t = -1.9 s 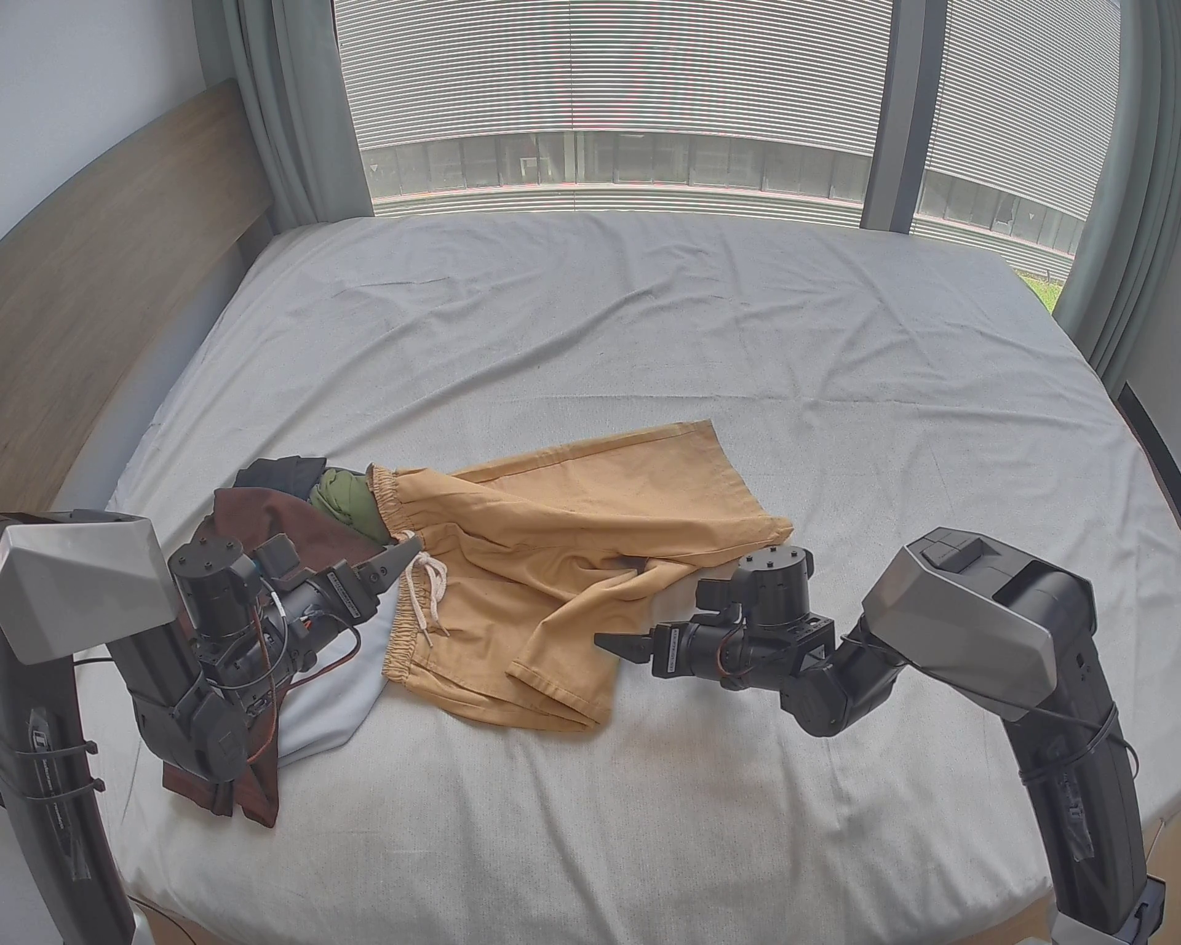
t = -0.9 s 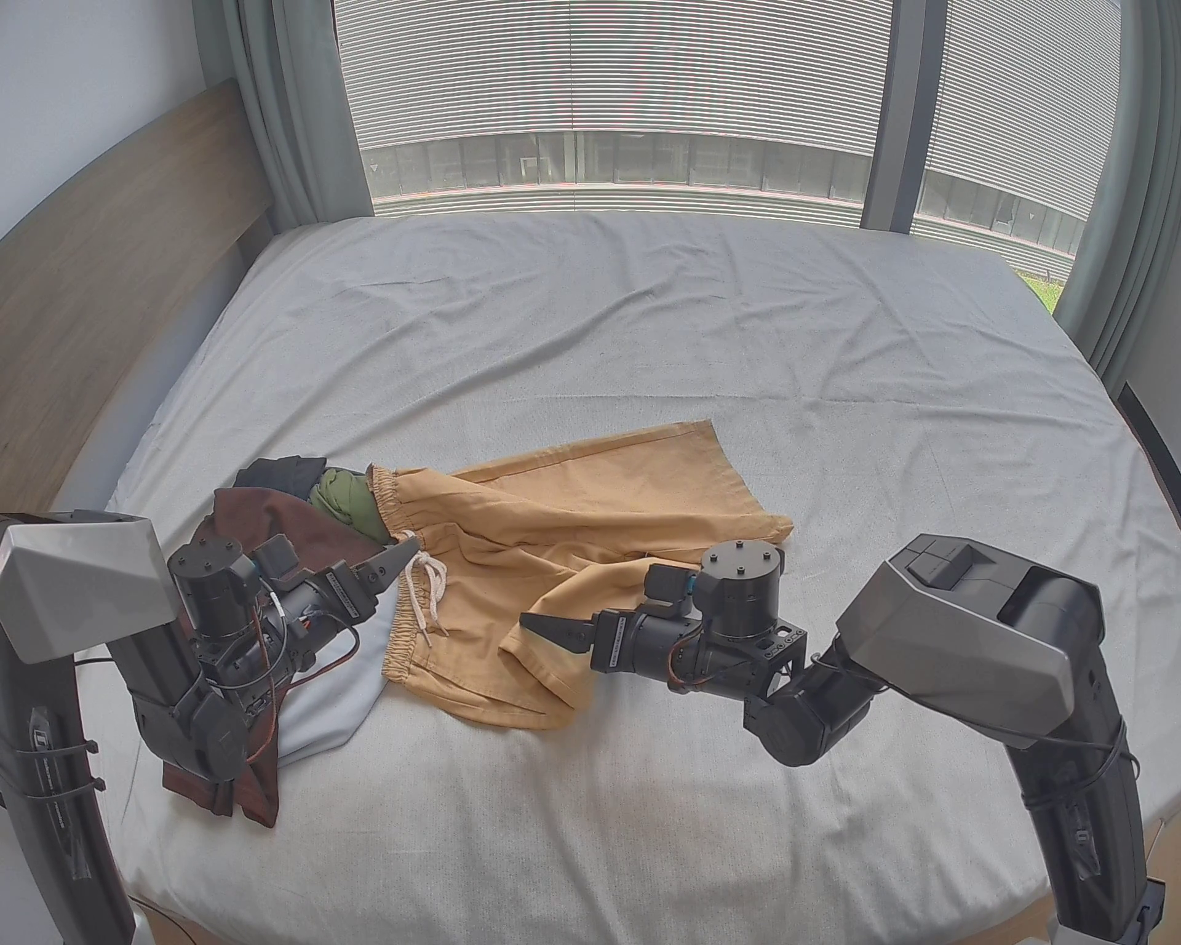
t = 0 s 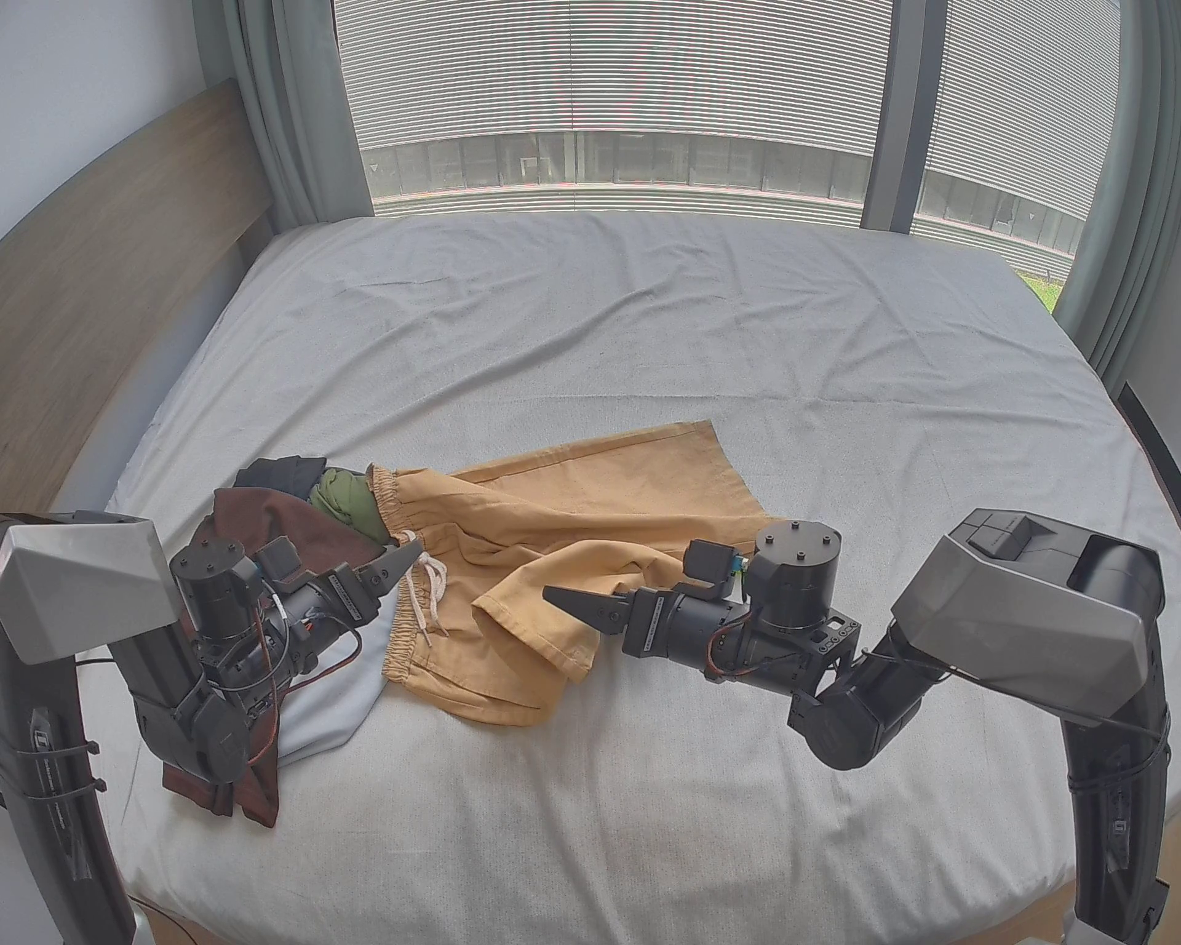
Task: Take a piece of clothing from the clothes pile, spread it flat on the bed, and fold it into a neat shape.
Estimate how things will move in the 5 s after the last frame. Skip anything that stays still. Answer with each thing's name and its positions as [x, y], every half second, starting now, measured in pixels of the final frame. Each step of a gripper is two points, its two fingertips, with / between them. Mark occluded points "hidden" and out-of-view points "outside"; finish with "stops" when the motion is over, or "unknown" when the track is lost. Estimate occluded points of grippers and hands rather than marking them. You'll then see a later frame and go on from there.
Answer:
tan drawstring shorts: [561, 557] [567, 570] [568, 572] [568, 572] [568, 572] [575, 579] [585, 584] stops
robot's right gripper: [548, 585]/[607, 589] [542, 590]/[600, 596] [616, 632]/[673, 634] [637, 654]/[694, 651] [635, 661]/[669, 658] [671, 640]/[675, 639] [755, 618]/[758, 618] [796, 619]/[799, 619] [778, 667]/[781, 666] [759, 636]/[821, 646] [766, 601]/[817, 640]

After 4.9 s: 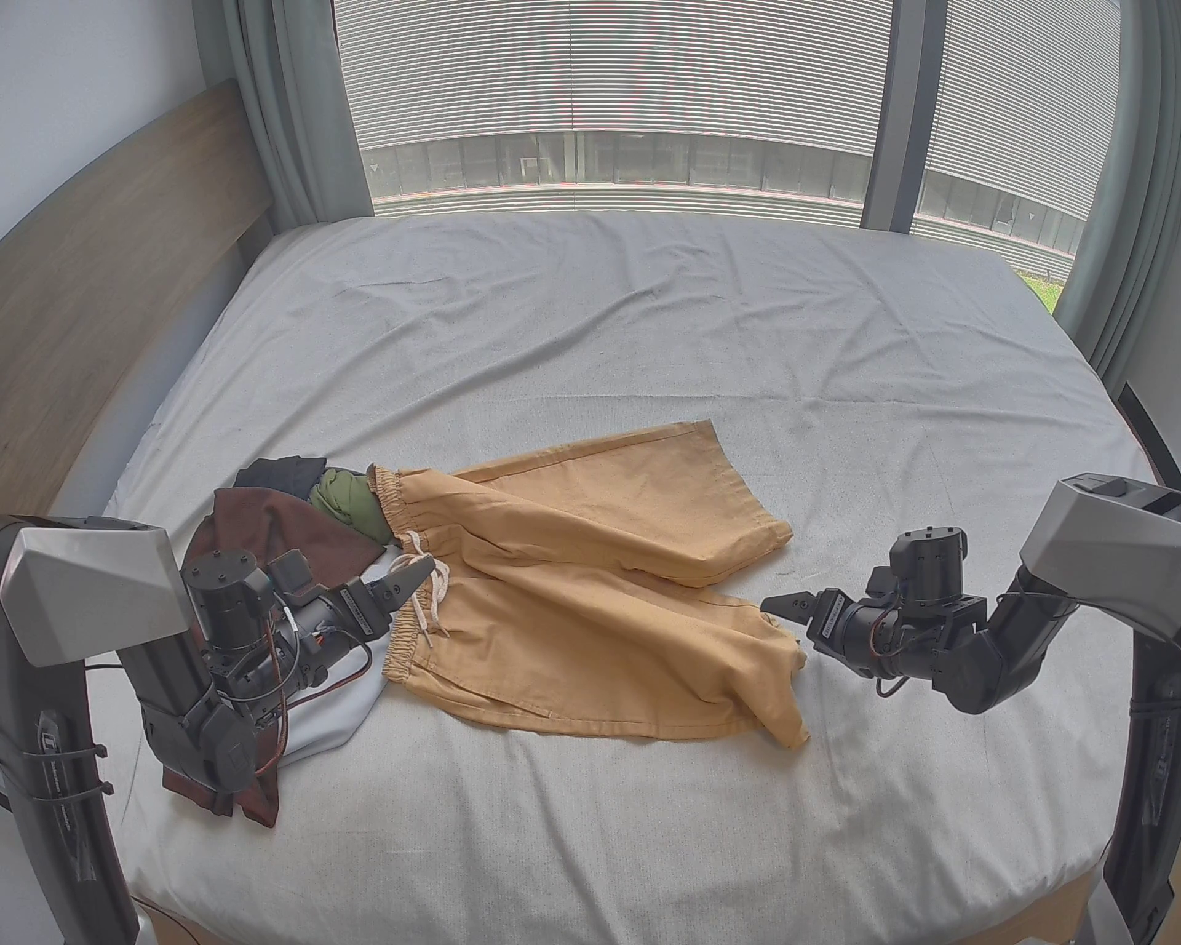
robot's left gripper: [375, 583]/[430, 561] [375, 582]/[429, 560] [374, 579]/[428, 557] [374, 578]/[429, 555] [373, 580]/[428, 558] [360, 593]/[415, 571] [354, 639]/[408, 618] [365, 668]/[419, 647] [385, 668]/[439, 649] [391, 661]/[437, 642] [408, 656]/[413, 654]
robot's right gripper: [767, 601]/[818, 638] [758, 606]/[805, 647] [780, 629]/[783, 631] [806, 570]/[809, 573] [794, 518]/[797, 520] [778, 499]/[826, 532] [780, 524]/[833, 550] [770, 517]/[823, 542] [773, 514]/[826, 539] [773, 514]/[826, 540] [777, 609]/[835, 626]

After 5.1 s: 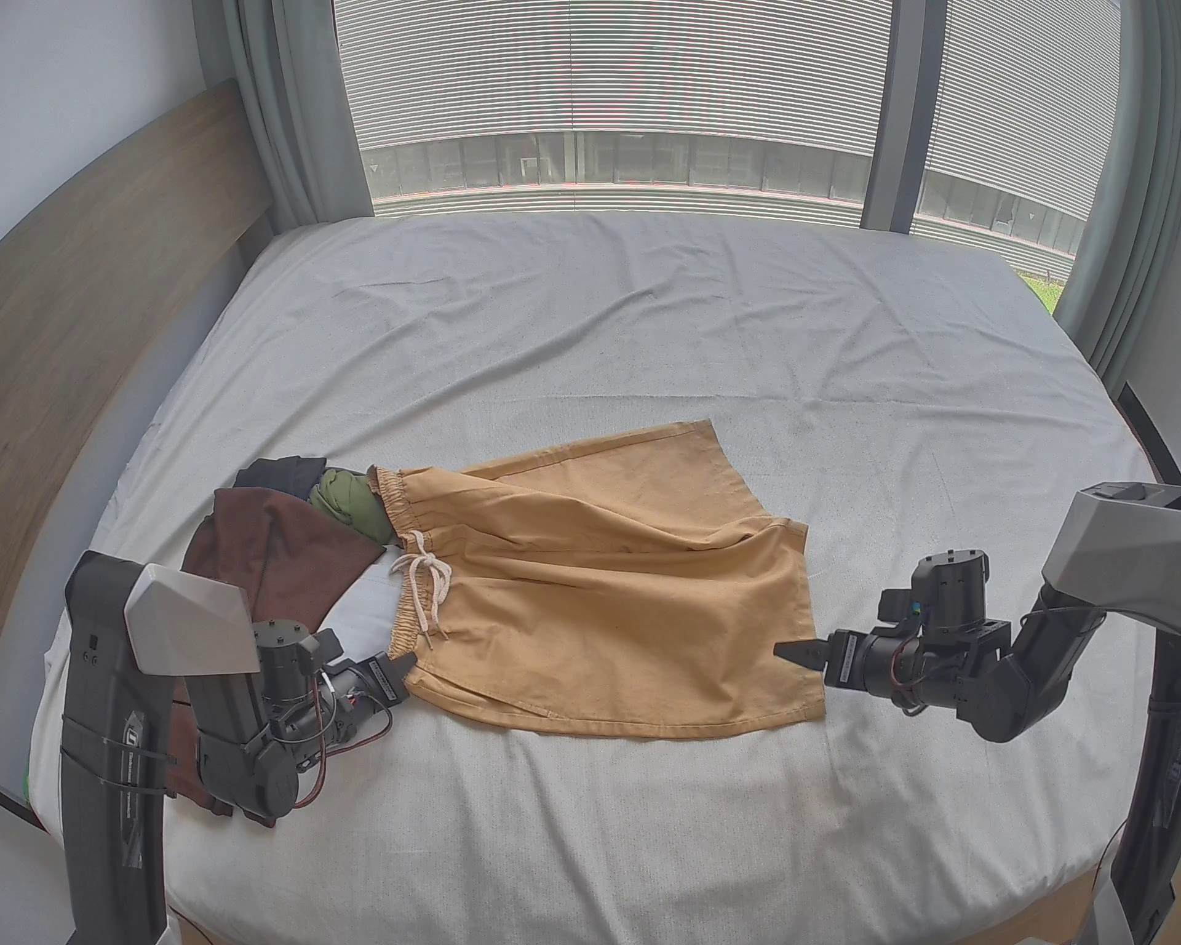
tan drawstring shorts: [602, 589] [602, 589] [602, 589] [602, 592] [602, 607] [600, 624] [598, 623] [595, 622] [588, 591] [590, 566] [588, 549]
robot's left gripper: [407, 656]/[412, 654] [404, 654]/[409, 652] [405, 651]/[409, 649] [404, 653]/[409, 651] [390, 697]/[395, 695] [380, 745]/[385, 744] [368, 780]/[373, 780] [371, 746]/[376, 746] [370, 667]/[375, 665] [371, 623]/[376, 620] [367, 605]/[372, 602]
robot's right gripper: [778, 639]/[839, 651] [780, 679]/[840, 687] [779, 692]/[824, 699] [802, 697]/[805, 697] [814, 728]/[818, 729] [833, 767]/[836, 766] [841, 785]/[845, 784] [831, 722]/[835, 722] [824, 598]/[828, 599] [823, 508]/[827, 509] [806, 425]/[809, 427]

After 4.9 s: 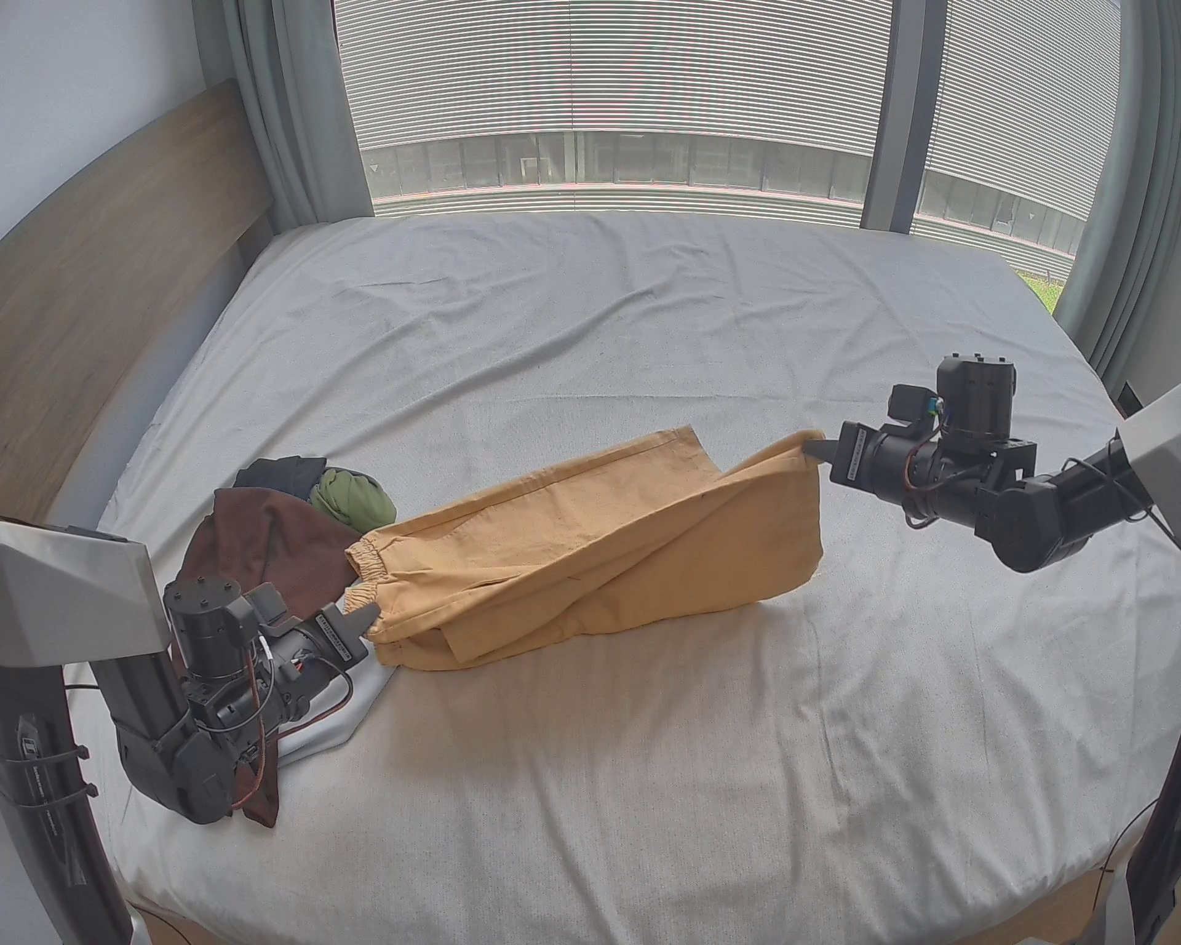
tan drawstring shorts: [589, 552] [585, 537] [581, 537] [575, 533] [572, 535] stops
robot's left gripper: [368, 609]/[373, 607] [363, 589]/[368, 585] [359, 580]/[363, 577] [352, 559]/[356, 555] [335, 568]/[376, 526] [323, 558]/[366, 509] [339, 558]/[387, 512] stops
robot's right gripper: [810, 441]/[814, 443] [788, 391]/[791, 392] [762, 397]/[766, 398] [745, 395]/[748, 396] [720, 379]/[762, 396] [720, 405]/[774, 427] [737, 508]/[793, 527] [732, 541]/[787, 559] [707, 549]/[762, 568] [668, 533]/[720, 558] [660, 548]/[697, 565]

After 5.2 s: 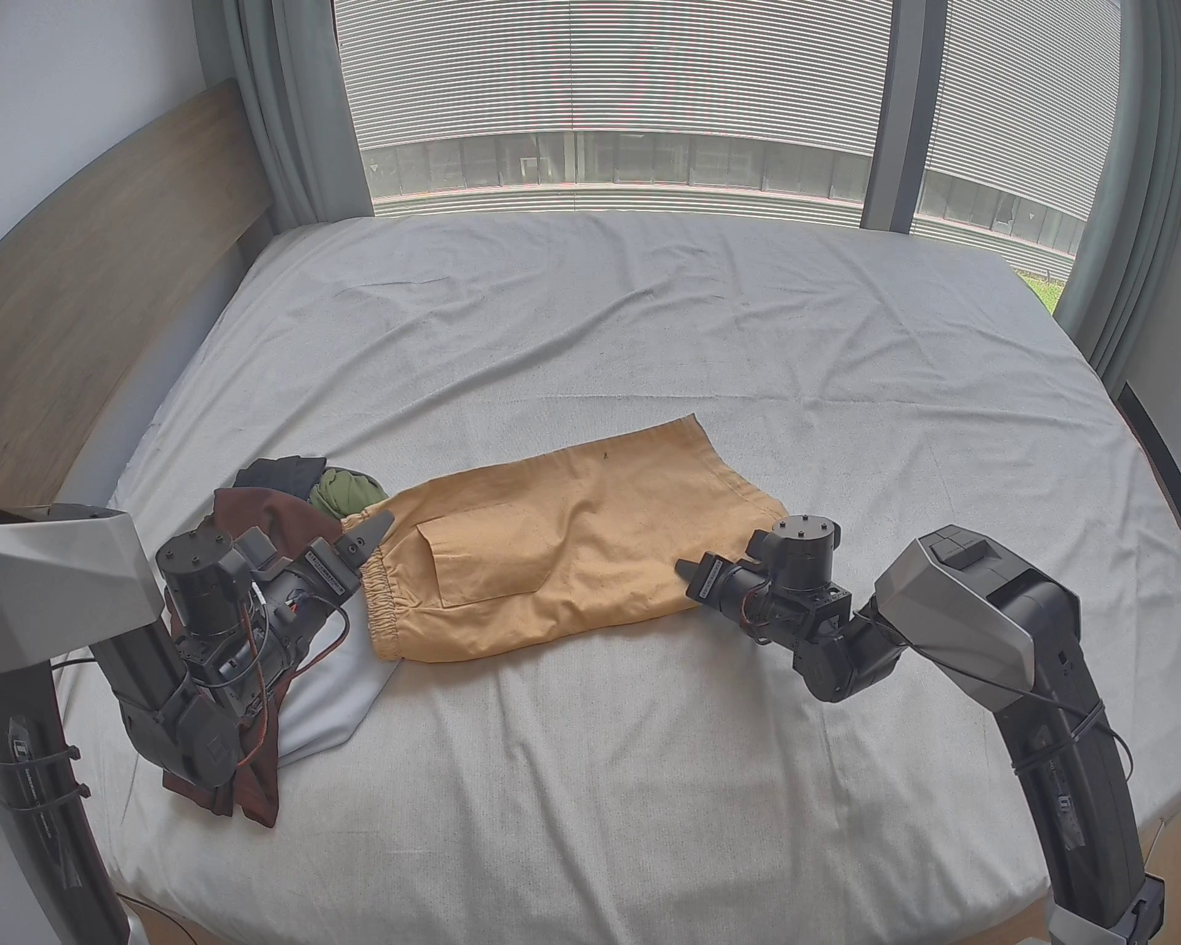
tan drawstring shorts: [570, 543] [590, 566] [620, 601] [652, 640] [664, 655] [664, 655] [664, 655] [664, 655] [664, 655] [664, 655] [648, 662]
robot's left gripper: [340, 560]/[388, 515] [340, 562]/[389, 518] [340, 563]/[389, 519] [340, 561]/[389, 516] [366, 600]/[416, 561] [392, 662]/[446, 627] [419, 707]/[480, 681] [447, 729]/[511, 705] [475, 704]/[534, 668] [470, 687]/[526, 648] [473, 675]/[479, 671]
robot's right gripper: [680, 559]/[685, 561] [700, 585]/[704, 586] [750, 651]/[753, 651] [792, 695]/[796, 695] [771, 718]/[817, 719] [728, 793]/[785, 779] [717, 745]/[770, 732] [725, 714]/[777, 704] [726, 712]/[778, 701] [722, 720]/[775, 708] [720, 726]/[772, 714]

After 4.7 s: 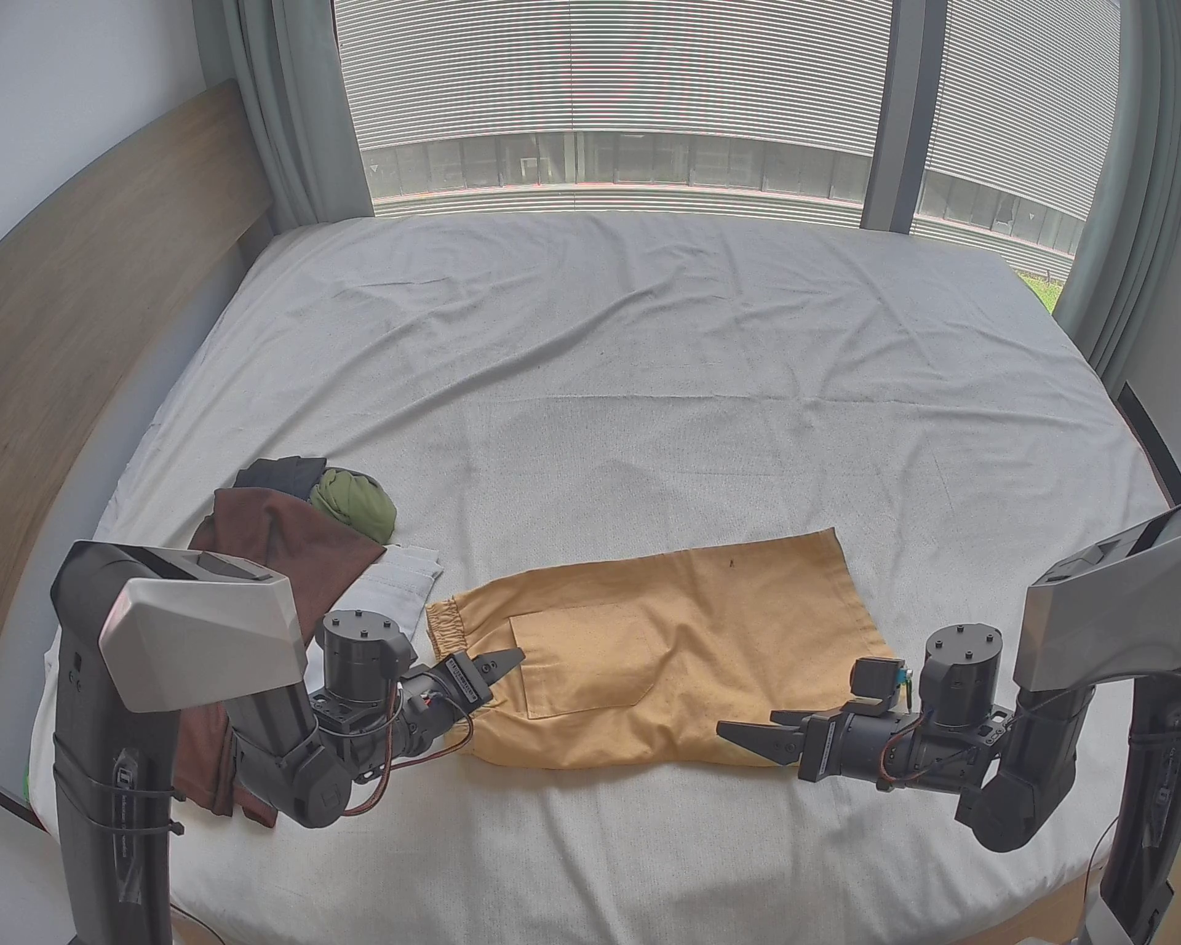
tan drawstring shorts: [664, 655] [638, 666] [601, 674] [585, 676] [606, 673] [636, 669] [663, 662] [677, 666] [688, 674] stops
robot's left gripper: [472, 687]/[522, 652] [452, 679]/[459, 675] [392, 679]/[399, 675] [372, 668]/[379, 664] [430, 627]/[437, 623] [508, 611]/[517, 608] [579, 601]/[589, 597] [650, 617]/[660, 614] [671, 642]/[681, 639] [655, 647]/[703, 634] [616, 656]/[700, 632]
robot's right gripper: [722, 721]/[774, 709] [718, 728]/[771, 717] [719, 731]/[771, 719] [723, 722]/[775, 711] [747, 682]/[797, 673] [773, 644]/[821, 638] [793, 618]/[840, 616] [810, 595]/[856, 597] [810, 596]/[856, 598] [812, 591]/[858, 594] [816, 601]/[862, 604]

